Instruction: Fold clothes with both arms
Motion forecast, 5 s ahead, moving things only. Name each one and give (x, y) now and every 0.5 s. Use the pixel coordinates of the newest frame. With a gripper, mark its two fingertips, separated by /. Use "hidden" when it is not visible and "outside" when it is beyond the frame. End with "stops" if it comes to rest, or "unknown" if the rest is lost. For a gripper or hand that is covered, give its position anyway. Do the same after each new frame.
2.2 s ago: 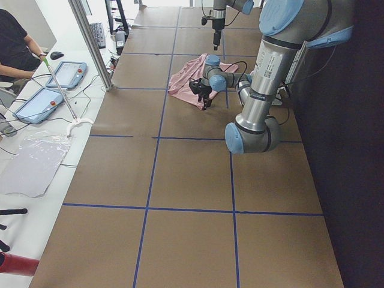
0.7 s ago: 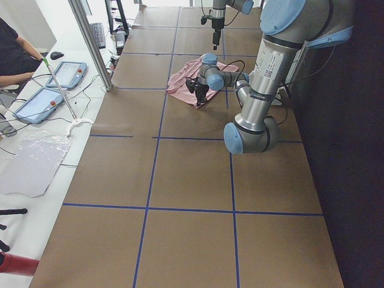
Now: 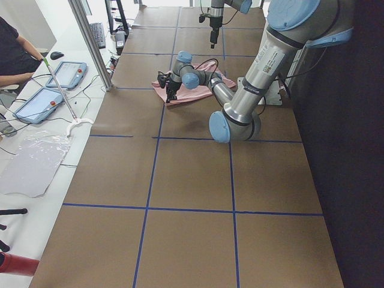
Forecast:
pink shirt: (192, 85) (184, 86) (177, 88) stops
robot's left gripper: (169, 103)/(169, 103) (150, 98)/(150, 98) (139, 95)/(139, 95) (137, 97)/(137, 90) (149, 98)/(148, 86) (178, 103)/(175, 91) (202, 106)/(197, 96) (212, 108)/(206, 100) (216, 109)/(210, 100) (215, 108)/(211, 102) (213, 105)/(213, 105)

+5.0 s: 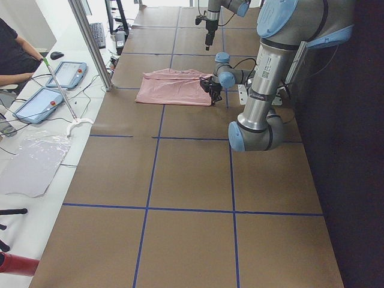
robot's right gripper: (207, 51)/(211, 46) (207, 54)/(210, 48) (206, 65)/(211, 59) (202, 78)/(209, 72) (203, 81)/(210, 75) (205, 80)/(211, 74) (206, 81)/(212, 75) (208, 81)/(211, 78) stops

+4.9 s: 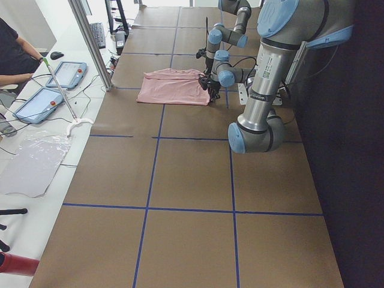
pink shirt: (175, 87) (180, 88) (185, 88) (188, 89) (191, 90) (189, 90) (187, 91) (185, 90) (180, 89) stops
robot's left gripper: (211, 102)/(211, 102) (214, 97)/(214, 97) (225, 90)/(225, 90) (233, 87)/(233, 87) (221, 86)/(221, 86) (208, 90)/(208, 90) (201, 89)/(201, 88) (183, 92)/(183, 91) (162, 98)/(161, 95) (160, 101)/(157, 89) (149, 102)/(148, 89)
robot's right gripper: (208, 79)/(209, 79) (209, 77)/(209, 77) (217, 75)/(217, 74) (226, 71)/(226, 71) (215, 72)/(215, 72) (206, 73)/(207, 72) (202, 71)/(202, 70) (183, 73)/(184, 72) (161, 75)/(163, 74) (149, 69)/(157, 66) (147, 49)/(153, 45)

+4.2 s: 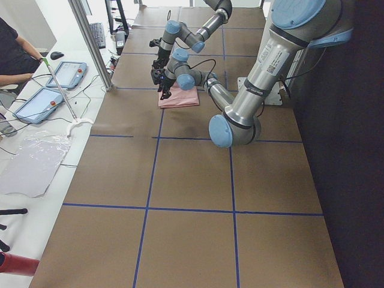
robot's left gripper: (162, 100)/(159, 93) (156, 99)/(154, 87) (143, 109)/(144, 96) (129, 142)/(138, 127) (132, 164)/(144, 148) (148, 193)/(157, 175) (161, 209)/(169, 190) (165, 218)/(173, 197) (165, 218)/(172, 197) (167, 217)/(169, 196) (167, 217)/(168, 195)
robot's right gripper: (155, 74)/(160, 72) (147, 62)/(154, 59) (151, 38)/(156, 34) (167, 20)/(167, 16) (179, 7)/(179, 2) (184, 5)/(184, 1) (187, 9)/(188, 5) stops

